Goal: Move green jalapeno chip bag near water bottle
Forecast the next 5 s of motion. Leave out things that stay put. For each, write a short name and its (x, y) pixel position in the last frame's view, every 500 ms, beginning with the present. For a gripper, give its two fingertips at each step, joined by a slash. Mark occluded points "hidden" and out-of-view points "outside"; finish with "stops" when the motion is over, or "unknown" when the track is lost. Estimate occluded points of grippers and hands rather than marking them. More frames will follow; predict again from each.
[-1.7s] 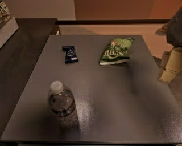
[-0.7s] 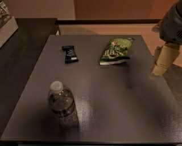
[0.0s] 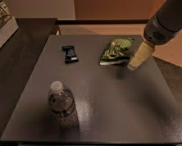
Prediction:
robot gripper: (130, 68)/(133, 60) (120, 63)/(125, 57) (110, 58)/(117, 54) (108, 57)/(118, 52) (106, 56)/(119, 50) (107, 56)/(118, 49) (108, 56)/(118, 49) stops

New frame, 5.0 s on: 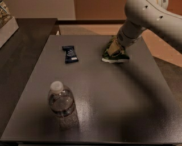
green jalapeno chip bag: (117, 50) (117, 50) (117, 50) (118, 50) (120, 50) (119, 50) (119, 50) (119, 50) (121, 50) (125, 48) (129, 47)
robot gripper: (109, 56)/(117, 49) (109, 56)/(117, 49) (109, 56)/(117, 49) (109, 56)/(118, 49) (111, 56)/(122, 50) (106, 55)/(126, 50) (106, 55)/(127, 50) (110, 54)/(126, 50) (117, 52)/(126, 48) (123, 49)/(127, 46) (128, 47)/(130, 45)

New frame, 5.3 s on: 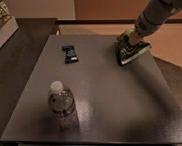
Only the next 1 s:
green jalapeno chip bag: (131, 46) (134, 48) (135, 52)

